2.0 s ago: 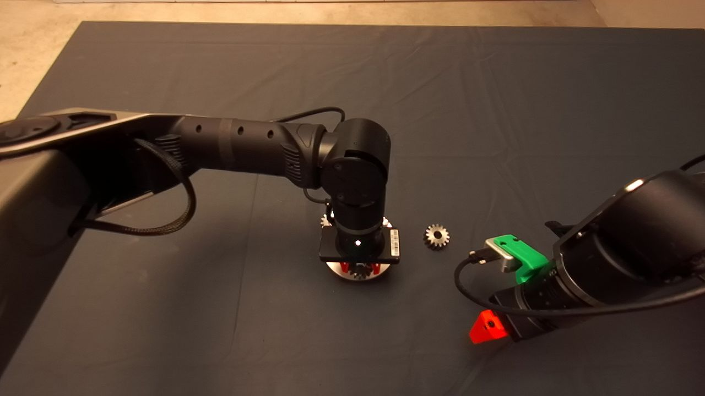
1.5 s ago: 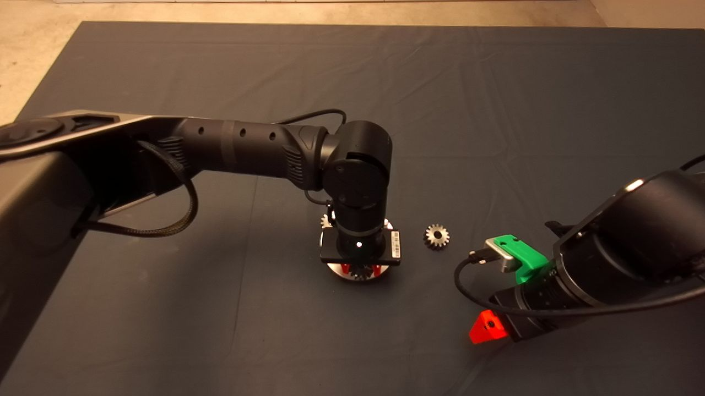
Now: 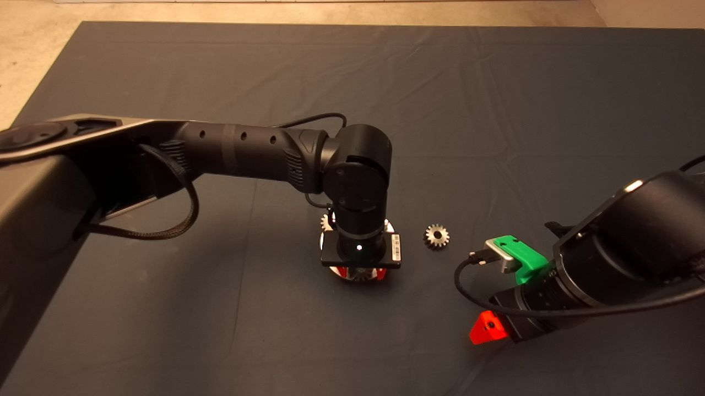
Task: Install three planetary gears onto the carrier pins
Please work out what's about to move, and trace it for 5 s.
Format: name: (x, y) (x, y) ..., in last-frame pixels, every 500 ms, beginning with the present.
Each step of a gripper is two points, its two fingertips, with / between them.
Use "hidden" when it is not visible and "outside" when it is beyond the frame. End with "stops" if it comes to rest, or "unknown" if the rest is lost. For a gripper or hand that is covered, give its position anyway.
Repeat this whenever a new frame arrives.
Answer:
robot's left gripper: (352, 274)/(377, 274) (335, 274)/(369, 276) (280, 311)/(323, 316) (224, 351)/(275, 358) (209, 367)/(261, 374) stops
robot's right gripper: (475, 337)/(529, 320) (473, 331)/(527, 315) (464, 290)/(512, 275) (450, 270)/(492, 250) (436, 259)/(474, 236) (423, 247)/(457, 221) (422, 238)/(450, 215) (423, 235)/(447, 213) (422, 241)/(445, 218) (423, 247)/(444, 225) (424, 246)/(444, 225)

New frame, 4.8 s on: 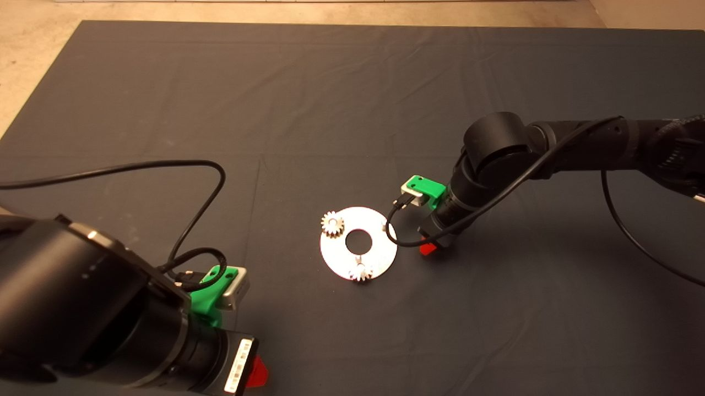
robot's right gripper: (424, 247)/(443, 227) (427, 244)/(445, 225) (432, 243)/(447, 227) (434, 241)/(446, 228) (434, 240)/(445, 227) (433, 240)/(444, 227) (432, 237)/(442, 224) (418, 224)/(429, 210) (397, 223)/(407, 208) (385, 218)/(396, 204) (381, 216)/(392, 203)

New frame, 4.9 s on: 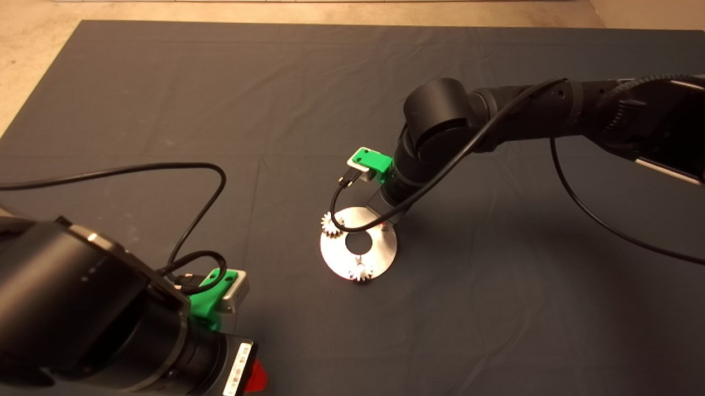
robot's right gripper: (381, 217)/(392, 203) (379, 219)/(390, 205) (379, 222)/(390, 209) (379, 227)/(391, 213) (380, 227)/(392, 213) (381, 227)/(393, 214) (381, 229)/(393, 216) stops

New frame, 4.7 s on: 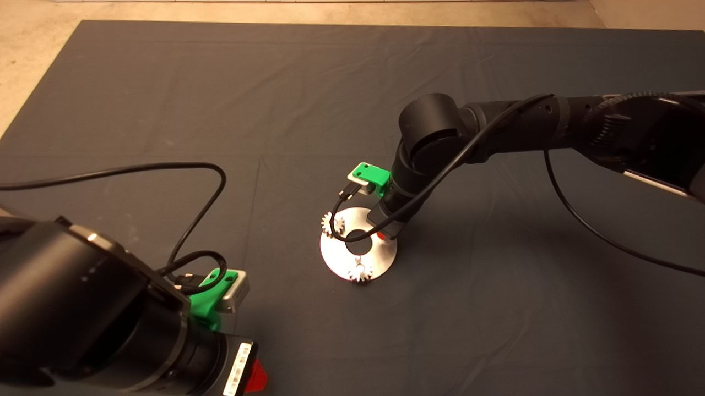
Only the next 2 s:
robot's left gripper: (204, 374)/(257, 381) (204, 374)/(257, 381) (204, 374)/(257, 381) (200, 376)/(261, 386) outside
robot's right gripper: (380, 233)/(394, 217) (379, 235)/(395, 215) (392, 236)/(413, 212) (495, 282)/(531, 262) (542, 344)/(595, 333)

